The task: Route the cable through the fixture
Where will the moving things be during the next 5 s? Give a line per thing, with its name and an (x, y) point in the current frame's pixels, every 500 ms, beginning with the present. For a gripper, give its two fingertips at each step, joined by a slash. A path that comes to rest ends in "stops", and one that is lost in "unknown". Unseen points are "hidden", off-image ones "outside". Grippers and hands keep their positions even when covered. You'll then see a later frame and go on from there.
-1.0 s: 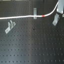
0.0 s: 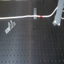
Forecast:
white cable with red band: (37, 16) (37, 16) (36, 15) (36, 15) (36, 15) (36, 15) (36, 15) (35, 15) (35, 15) stops
robot gripper: (61, 9)/(62, 8) (61, 11)/(62, 9) (56, 13)/(57, 12) (55, 14)/(57, 13) (56, 14)/(57, 13) (55, 14)/(57, 13) (55, 14)/(57, 13) (55, 14)/(56, 13) (54, 15)/(55, 14) (53, 15)/(55, 14) (53, 15)/(54, 14)

